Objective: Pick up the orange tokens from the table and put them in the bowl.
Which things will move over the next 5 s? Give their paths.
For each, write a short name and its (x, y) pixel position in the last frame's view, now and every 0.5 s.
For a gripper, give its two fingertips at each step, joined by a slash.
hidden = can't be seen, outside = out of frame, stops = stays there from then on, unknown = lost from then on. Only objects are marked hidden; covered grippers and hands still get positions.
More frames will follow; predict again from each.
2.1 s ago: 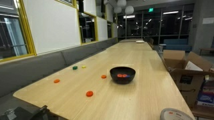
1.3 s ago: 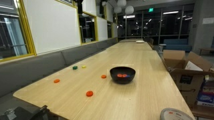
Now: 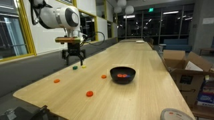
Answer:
gripper: (82, 65)/(69, 65) (70, 73)/(58, 73) (68, 76)/(57, 75) (68, 76)/(58, 76) (64, 78)/(54, 78) (64, 79)/(55, 79) (64, 80)/(54, 80) (61, 81)/(51, 80) (62, 80)/(52, 79) stops

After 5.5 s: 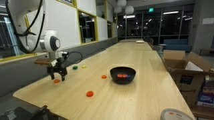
orange token: (57, 81) (57, 81) (58, 81) (63, 78) (82, 66) (105, 58) (117, 61) (120, 74) stops
gripper: (63, 80)/(54, 79) (63, 81)/(57, 80) (62, 81)/(58, 81) (67, 78)/(63, 78) (86, 65)/(82, 64) (109, 57)/(105, 57) (123, 60)/(119, 59) (125, 66)/(119, 64) (117, 66)/(109, 63) (92, 72)/(87, 68) (85, 81)/(84, 76)

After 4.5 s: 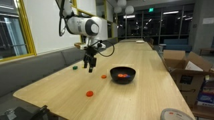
gripper: (91, 72)/(86, 68) (85, 82)/(84, 77) (80, 90)/(83, 82) (69, 92)/(77, 84) (72, 94)/(81, 85) (77, 95)/(86, 85) (80, 95)/(89, 86) (80, 98)/(88, 89) (80, 100)/(88, 90) (81, 101)/(90, 91) (82, 101)/(91, 91)

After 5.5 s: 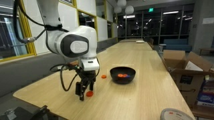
red-orange token: (90, 94) (90, 94) (94, 88) (105, 72) (114, 62) (118, 68) (119, 75) stops
gripper: (82, 100)/(91, 90) (87, 97)/(91, 92) (91, 94)/(94, 90) (105, 76)/(106, 73) (114, 63)/(115, 61) (119, 67)/(119, 64) (116, 67)/(116, 63) (104, 64)/(103, 60) (102, 69)/(101, 65) (102, 76)/(102, 72) (101, 79)/(102, 74)

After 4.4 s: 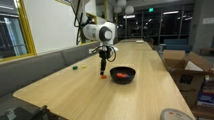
orange token: (104, 77) (104, 77) (104, 77) (104, 77) (104, 77) (104, 77) (104, 77) (104, 76) (104, 76) (105, 75) (108, 71)
gripper: (102, 75)/(102, 71) (101, 78)/(101, 74) (101, 79)/(103, 75) (102, 78)/(103, 74) (102, 79)/(103, 74) (102, 79)/(104, 74) (103, 80)/(105, 74) (103, 79)/(105, 74) (104, 79)/(105, 74) (104, 78)/(105, 75) (105, 75)/(106, 73)

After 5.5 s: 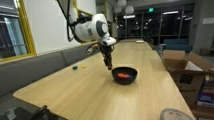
gripper: (110, 70)/(111, 67) (111, 67)/(111, 65) (115, 72)/(116, 69) (121, 73)/(122, 69) (113, 59)/(111, 55) (94, 38)/(89, 37) (82, 27)/(72, 29) (87, 34)/(73, 39) (86, 43)/(73, 43) (86, 43)/(75, 40) (85, 46)/(75, 43)

